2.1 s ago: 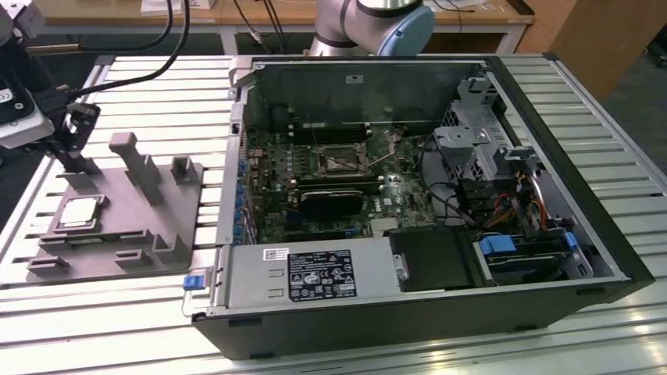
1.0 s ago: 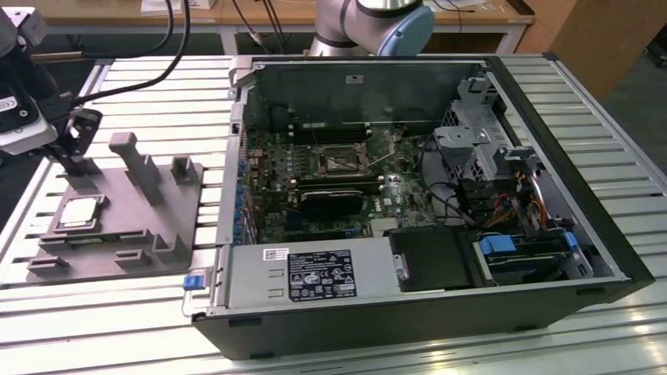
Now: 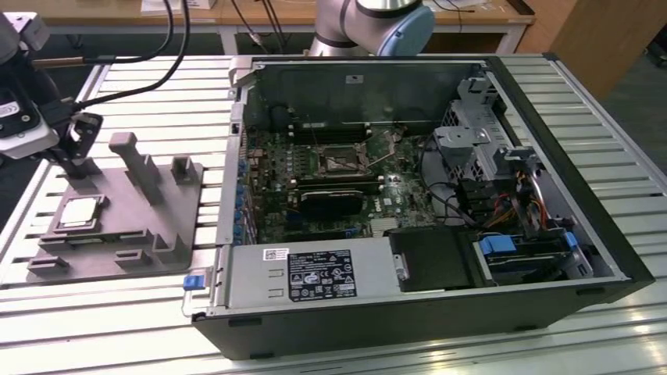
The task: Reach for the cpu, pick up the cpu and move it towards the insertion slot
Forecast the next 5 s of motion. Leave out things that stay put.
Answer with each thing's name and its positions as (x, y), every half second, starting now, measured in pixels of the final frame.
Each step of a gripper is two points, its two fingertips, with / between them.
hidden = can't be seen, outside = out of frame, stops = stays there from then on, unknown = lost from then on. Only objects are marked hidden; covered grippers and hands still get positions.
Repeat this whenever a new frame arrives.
gripper: (90, 174)/(89, 174) (86, 176)/(86, 176) (82, 183)/(82, 183) (81, 185)/(81, 185) (81, 185)/(81, 185) (81, 187)/(81, 187) (80, 190)/(80, 190) (80, 194)/(79, 194) (82, 198)/(81, 198) (82, 201)/(81, 201) (83, 204)/(83, 204)

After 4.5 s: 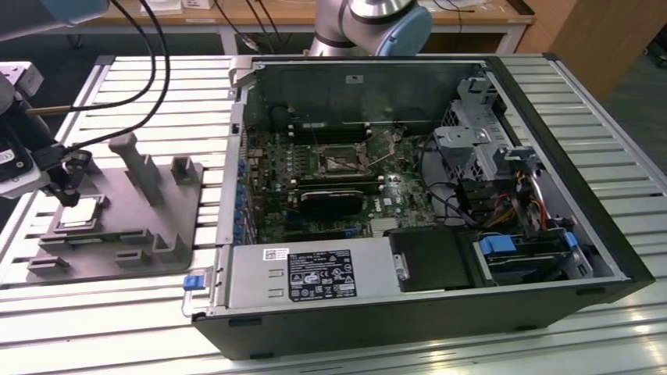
gripper: (82, 201)/(81, 201) (83, 204)/(83, 204) (83, 207)/(82, 207) (83, 209)/(83, 209) (83, 210)/(83, 210) (84, 210)/(83, 210) (91, 209)/(75, 210) (101, 206)/(60, 209) (108, 203)/(49, 208) (105, 205)/(56, 209) (103, 206)/(59, 210)

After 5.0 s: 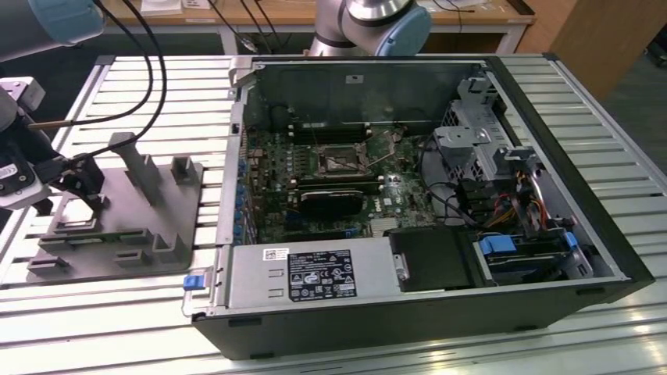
gripper: (103, 206)/(59, 210) (103, 206)/(59, 210) (103, 206)/(59, 210) (104, 207)/(60, 211) (105, 208)/(62, 212) (106, 210)/(63, 214) (108, 210)/(65, 214) (109, 211)/(66, 216) (109, 212)/(66, 216) (108, 213)/(68, 217) (104, 214)/(74, 217)

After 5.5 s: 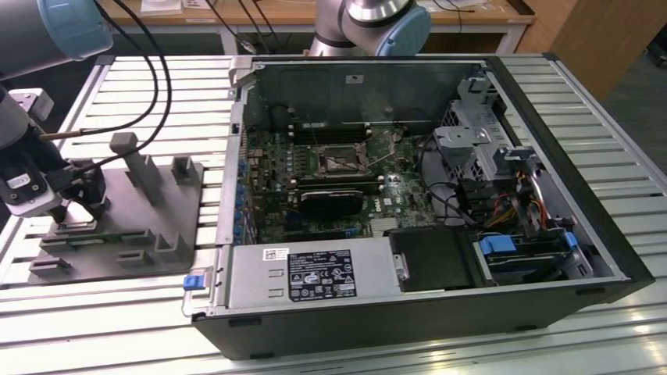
silver square CPU chip: (79, 211) (76, 209) (73, 207) (70, 204) (67, 201) (62, 197) (58, 192) (53, 188) (49, 184) (45, 180) (41, 175)
gripper: (104, 214)/(74, 217) (103, 212)/(72, 215) (100, 209)/(69, 212) (97, 205)/(65, 208) (93, 201)/(61, 204) (89, 196)/(56, 199) (86, 192)/(52, 195) (82, 188)/(48, 191) (78, 184)/(44, 187) (75, 180)/(40, 183) (72, 176)/(36, 179)

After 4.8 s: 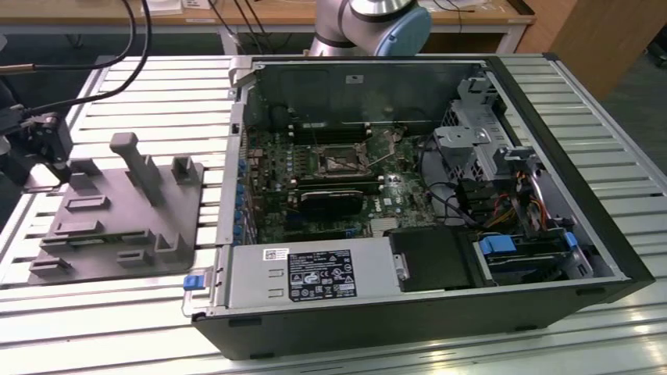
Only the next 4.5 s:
silver square CPU chip: (43, 177) (38, 172) (32, 167) (26, 160) (19, 152) hidden hidden hidden hidden hidden
gripper: (73, 178)/(38, 181) (69, 173)/(33, 176) (65, 168)/(28, 171) (59, 162)/(22, 165) (54, 155)/(15, 158) (47, 148)/(7, 151) (40, 140)/outside (32, 130)/outside (23, 120)/outside (14, 110)/outside

